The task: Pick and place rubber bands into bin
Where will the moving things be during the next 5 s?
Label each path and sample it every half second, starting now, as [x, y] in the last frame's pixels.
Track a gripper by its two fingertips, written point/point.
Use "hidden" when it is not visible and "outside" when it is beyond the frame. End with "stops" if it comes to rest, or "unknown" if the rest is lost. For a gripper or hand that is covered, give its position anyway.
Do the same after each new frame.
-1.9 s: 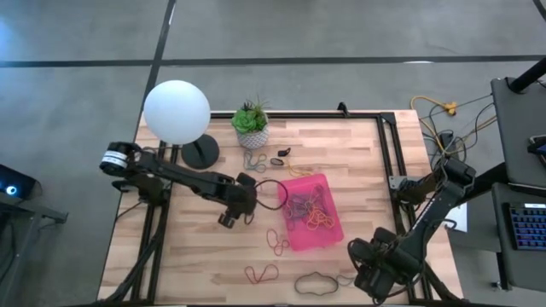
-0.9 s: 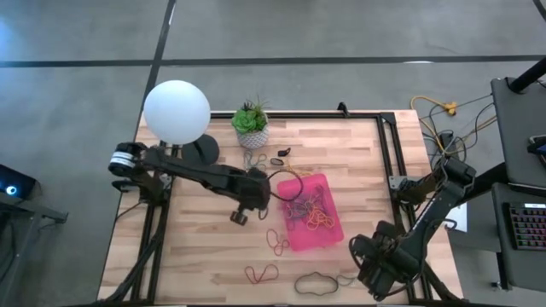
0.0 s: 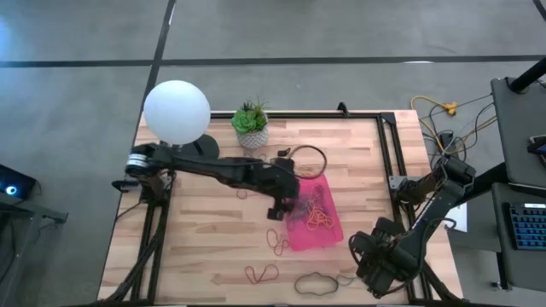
red rubber band: [250, 188] [250, 188] [250, 188] [250, 188] [250, 188] [250, 188] [257, 191] [278, 196] [299, 201] [303, 206] [303, 207]
robot's left gripper: [299, 186]/[296, 202] [275, 184]/[276, 203] [236, 196]/[239, 211] [257, 184]/[255, 197] [254, 178]/[253, 190] [251, 182]/[250, 189] [249, 193]/[249, 193] [286, 189]/[286, 189] [310, 198]/[310, 198] [303, 197]/[303, 205] [285, 198]/[283, 211]
robot's right gripper: [365, 252]/[370, 240] [354, 247]/[359, 234] [349, 257]/[354, 245] [351, 256]/[356, 244] [353, 253]/[358, 241] [353, 251]/[359, 239] [354, 249]/[359, 237] [354, 245]/[359, 233] [366, 250]/[372, 237] [377, 284]/[380, 271] [367, 280]/[369, 267]

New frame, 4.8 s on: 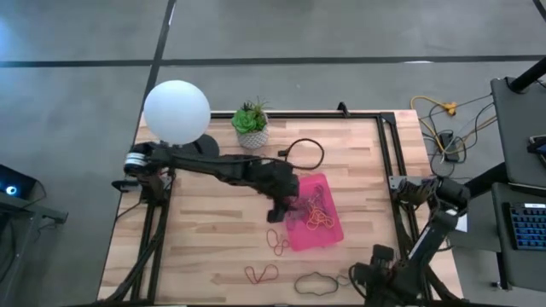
gray rubber band: [357, 284] [357, 284] hidden hidden hidden [309, 203] [308, 202] stops
robot's left gripper: [298, 196]/[296, 208] [271, 204]/[269, 218] [247, 213]/[248, 226] [240, 213]/[241, 226] [243, 209]/[244, 222] [246, 217]/[248, 230] [268, 177]/[268, 189] [279, 159]/[279, 170] [276, 160]/[276, 168] [279, 154]/[279, 154] [293, 196]/[293, 196]
robot's right gripper: [370, 282]/[372, 269] [363, 279]/[365, 266] [349, 272]/[353, 263] [348, 263]/[348, 263] [332, 225]/[332, 225] [318, 207]/[322, 199] [339, 223]/[346, 209] [341, 219]/[349, 208] [343, 217]/[351, 206] stops

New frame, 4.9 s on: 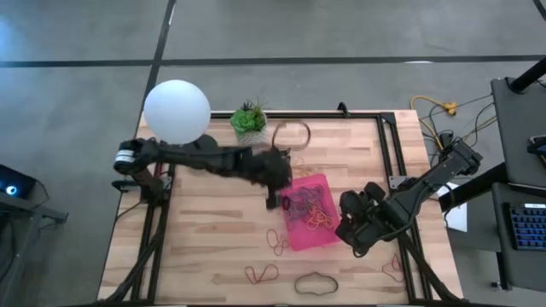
red rubber band: [393, 268] hidden hidden hidden hidden [357, 251] [322, 227] [314, 219] stops
robot's left gripper: [290, 183]/[290, 183] [279, 213]/[279, 213] [281, 218]/[281, 218] [281, 217]/[281, 217] [281, 217]/[281, 217] [281, 216]/[281, 216] [266, 208]/[267, 209] [248, 226]/[247, 233] [245, 281]/[241, 289] [259, 278]/[257, 286] [259, 279]/[257, 286]
robot's right gripper: [342, 214]/[349, 202] [387, 263]/[390, 249] [402, 270]/[397, 257] [399, 264]/[392, 252] [400, 261]/[397, 255] [369, 257]/[369, 257] [325, 219]/[325, 218] [321, 232]/[322, 219] [335, 260]/[336, 246] stops

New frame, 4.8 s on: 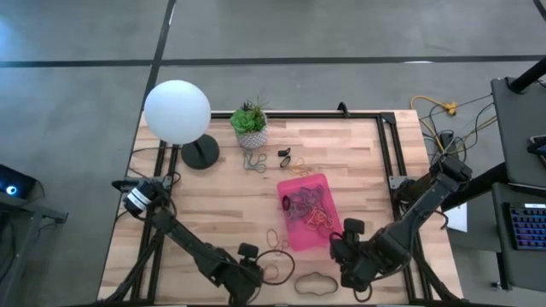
red rubber band: [261, 274] [262, 273] [268, 266] [293, 228] [310, 216] [317, 217] stops
red rubber band: [277, 242] [277, 242] [277, 242] [277, 235] [277, 234] [277, 233] [277, 233] hidden hidden hidden [306, 217]
robot's left gripper: [258, 275]/[256, 283] [258, 279]/[257, 287] [267, 262]/[267, 263] [293, 211]/[293, 211] [307, 204]/[307, 205] [299, 215]/[298, 225] [279, 243]/[276, 253] [277, 232]/[275, 242] [279, 234]/[277, 243] [270, 242]/[270, 242] [293, 231]/[293, 231]
robot's right gripper: [337, 260]/[338, 246] [336, 258]/[338, 244] [337, 255]/[339, 242] [336, 254]/[339, 241] [341, 249]/[346, 237] [343, 253]/[347, 240] [342, 251]/[345, 237] [344, 252]/[347, 239] [343, 251]/[347, 238] stops

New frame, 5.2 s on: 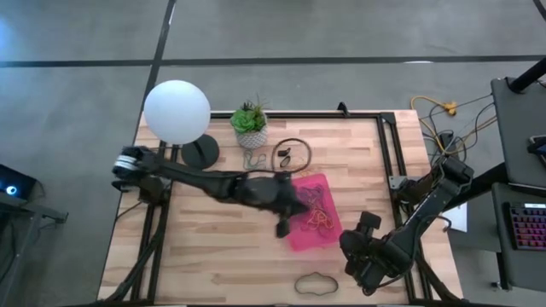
large black elastic band: [317, 284] [317, 284] [317, 284] [317, 284] [321, 262] [310, 208] [295, 200] stops
robot's left gripper: [308, 209]/[308, 209] [319, 215]/[321, 225] [292, 242]/[291, 256] [278, 249]/[279, 263] [266, 237]/[267, 250] [258, 198]/[262, 211] [259, 191]/[259, 203] [263, 147]/[265, 154] [262, 142]/[264, 149] [262, 167]/[262, 169] [262, 168]/[261, 176]
robot's right gripper: [347, 245]/[351, 233] [357, 264]/[361, 251] [335, 284]/[337, 270] [328, 284]/[331, 273] [322, 258]/[322, 258] [322, 193]/[325, 189] [316, 179]/[323, 167] [329, 159]/[337, 148] [332, 147]/[341, 137] stops

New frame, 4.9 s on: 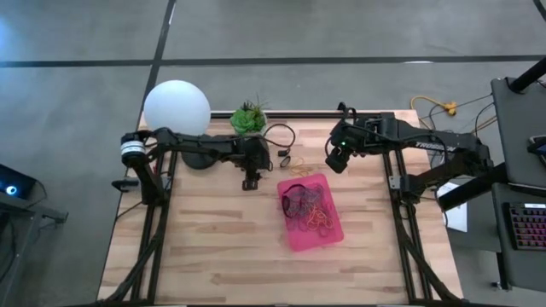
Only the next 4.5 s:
gray rubber band: hidden hidden hidden [263, 166] [286, 164] [301, 202] [305, 209] stops
robot's left gripper: [261, 168]/[261, 176] [260, 168]/[260, 176] [261, 174]/[260, 176] [261, 174]/[261, 174] [282, 157]/[282, 157] [297, 202]/[297, 202] [314, 190]/[314, 190] [303, 186]/[303, 193] [260, 159]/[261, 167] [257, 155]/[259, 162]
robot's right gripper: [334, 150]/[342, 140] [334, 150]/[342, 140] [334, 149]/[342, 140] [334, 149]/[342, 140] [334, 149]/[342, 140] [336, 150]/[344, 140] [346, 154]/[352, 144] [347, 152]/[354, 142] [352, 149]/[359, 138] [352, 148]/[360, 137]

